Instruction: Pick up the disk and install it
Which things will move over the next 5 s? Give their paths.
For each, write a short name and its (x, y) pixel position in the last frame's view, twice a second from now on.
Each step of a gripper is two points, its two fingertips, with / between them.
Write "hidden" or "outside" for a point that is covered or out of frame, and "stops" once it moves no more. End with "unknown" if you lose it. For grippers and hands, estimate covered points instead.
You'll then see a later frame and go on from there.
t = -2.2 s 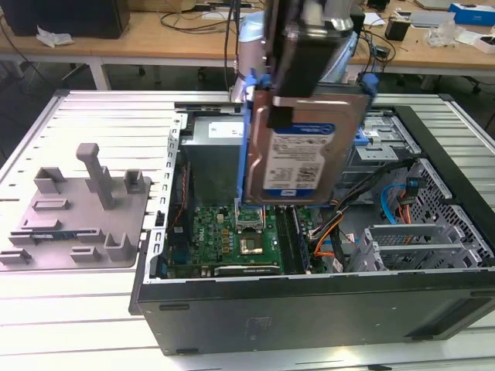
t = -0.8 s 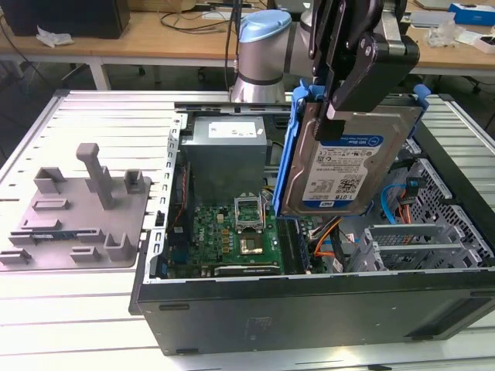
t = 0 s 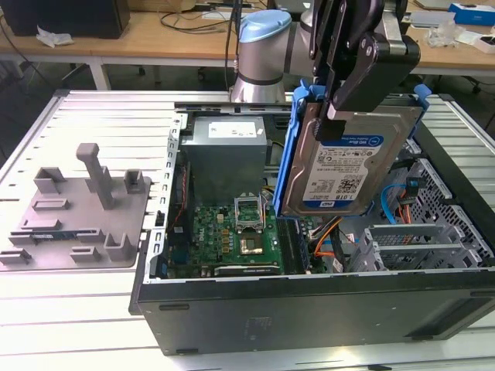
hard disk in blue caddy: (346, 155) (346, 154) (344, 154) (343, 152) (343, 151) (350, 152) (360, 152) (368, 153) (371, 154) (383, 155) (402, 156)
gripper: (317, 119)/(324, 137) (317, 119)/(324, 137) (315, 119)/(323, 137) (313, 117)/(320, 135) (314, 116)/(321, 134) (320, 117)/(327, 136) (333, 118)/(340, 136) (344, 119)/(352, 137) (344, 119)/(352, 137) (354, 119)/(363, 138) (381, 120)/(391, 138)

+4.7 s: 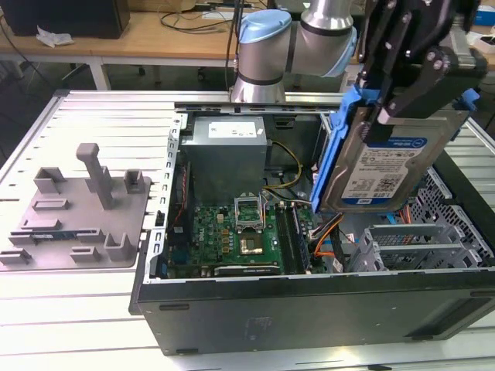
hard disk in blue caddy: (388, 155) (412, 156) (439, 160) (454, 162) (463, 164) (462, 164) (462, 165) (462, 166) (462, 166) stops
gripper: (364, 119)/(373, 138) (391, 120)/(402, 139) (423, 124)/(436, 143) (440, 126)/(455, 145) (448, 128)/(463, 147) (446, 128)/(461, 147) (445, 129)/(460, 148) (445, 129)/(460, 148) (445, 130)/(459, 149) stops

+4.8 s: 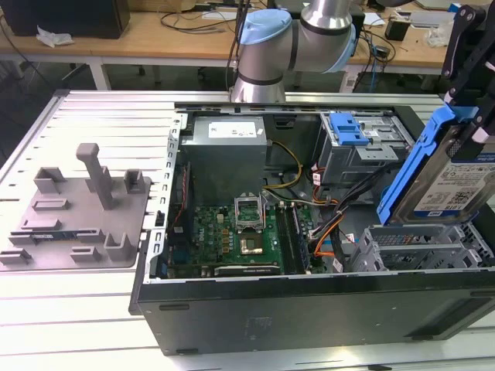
hard disk in blue caddy: (461, 169) (460, 170) (459, 172) (458, 174) (456, 176) (456, 178) (454, 180) (454, 181) (453, 182) (452, 185) (451, 188)
gripper: (444, 132)/(459, 152) (444, 135)/(459, 154) (442, 137)/(457, 157) (441, 140)/(455, 159) (440, 142)/(454, 161) (439, 143)/(453, 163) (438, 145)/(452, 165) (437, 148)/(451, 167) (436, 150)/(450, 169) (435, 152)/(449, 172) (434, 154)/(448, 174)

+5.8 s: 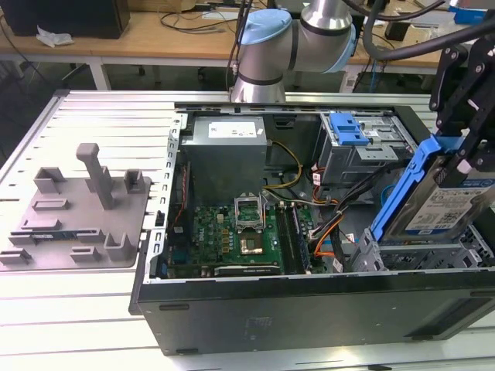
hard disk in blue caddy: (449, 192) (446, 195) (444, 200) (441, 205) (439, 208) (437, 212) (415, 236) (399, 255) stops
gripper: (433, 159)/(446, 179) (431, 163)/(444, 183) (429, 168)/(442, 188) (426, 174)/(439, 194) (424, 178)/(436, 198) (422, 182)/(434, 202) (421, 186)/(433, 206) (419, 180)/(436, 210) stops

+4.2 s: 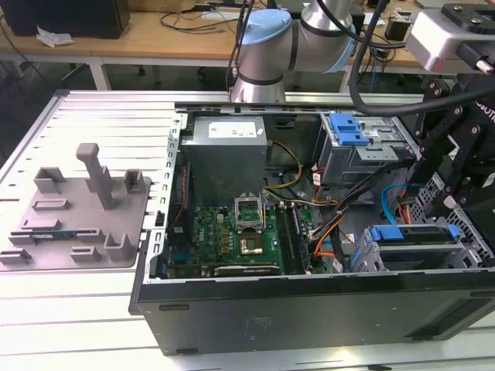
gripper: (419, 181)/(436, 210) (418, 181)/(436, 210) (418, 181)/(436, 210) (413, 173)/(430, 201) (413, 174)/(433, 197) (414, 172)/(435, 191) (407, 154)/(427, 169) (420, 150)/(442, 164) (437, 150)/(459, 164) (430, 157)/(448, 171) (427, 159)/(443, 172)

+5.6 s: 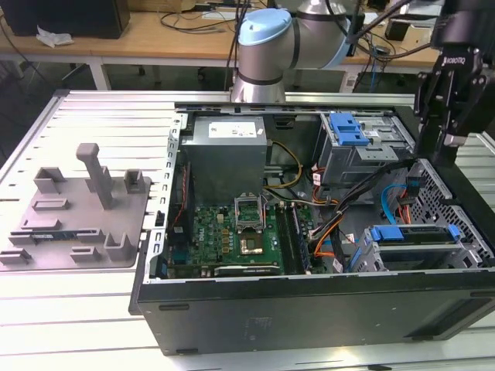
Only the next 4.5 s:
gripper: (426, 151)/(443, 160) (423, 151)/(439, 159) (425, 154)/(441, 162) (424, 156)/(439, 164) (418, 159)/(431, 167) (418, 159)/(431, 166) (416, 162)/(425, 167) (413, 174)/(421, 178) stops

